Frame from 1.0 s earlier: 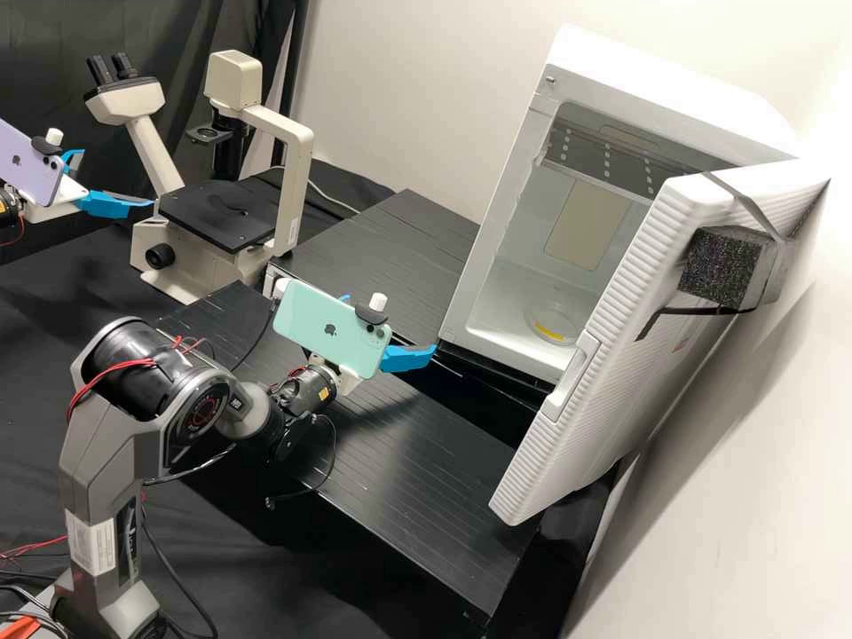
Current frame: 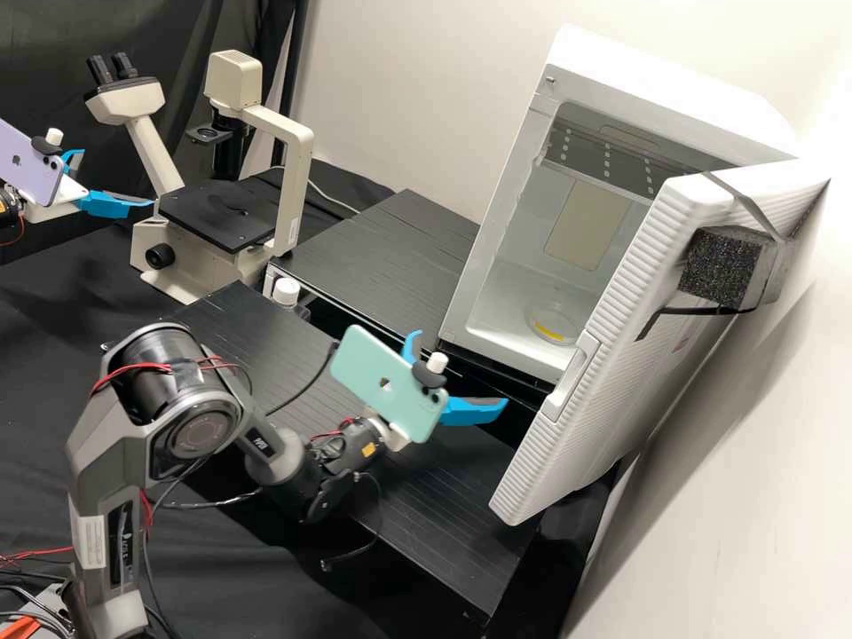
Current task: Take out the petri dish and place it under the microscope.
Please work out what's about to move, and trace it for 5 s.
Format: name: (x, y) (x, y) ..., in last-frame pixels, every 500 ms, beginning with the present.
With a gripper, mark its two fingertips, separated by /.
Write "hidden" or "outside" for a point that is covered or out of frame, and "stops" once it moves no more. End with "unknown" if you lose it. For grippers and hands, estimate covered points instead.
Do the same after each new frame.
robot's right gripper: (506, 405)/(420, 336) (570, 369)/(480, 308) (599, 354)/(508, 299) (604, 356)/(514, 308) (603, 353)/(516, 305) (605, 361)/(521, 307) (584, 340)/(535, 310) (579, 334)/(530, 305) (574, 340)/(525, 311) stops

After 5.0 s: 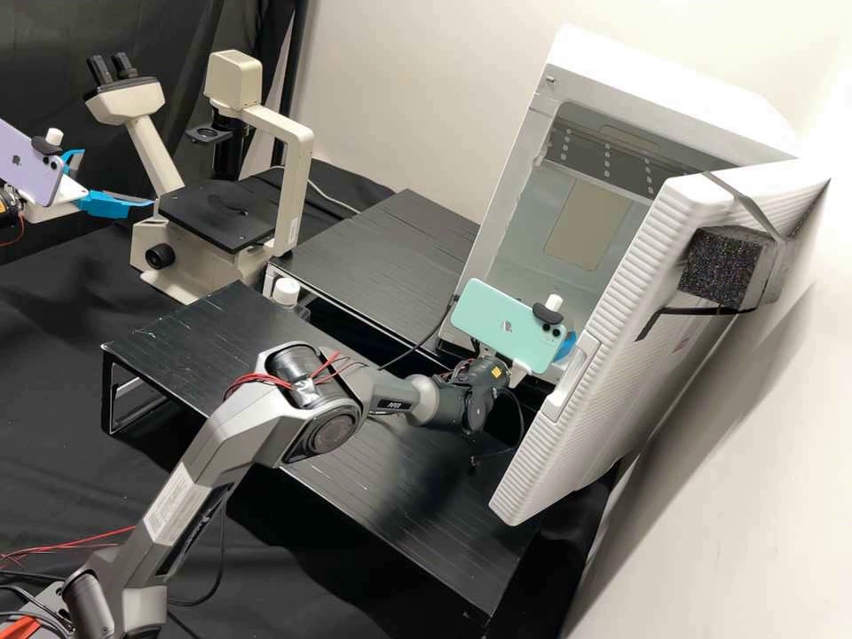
clear petri dish: (545, 321) (531, 346) (453, 335) (332, 273) (256, 226) (244, 217) (235, 209) (230, 203) stops
robot's right gripper: (570, 344)/(521, 313) (559, 363)/(509, 326) (488, 367)/(436, 327) (351, 277)/(287, 255) (289, 232)/(225, 217) (270, 223)/(213, 212) (262, 204)/(208, 193) (261, 206)/(209, 195) (258, 206)/(207, 195) (273, 216)/(188, 200) (268, 220)/(180, 201)

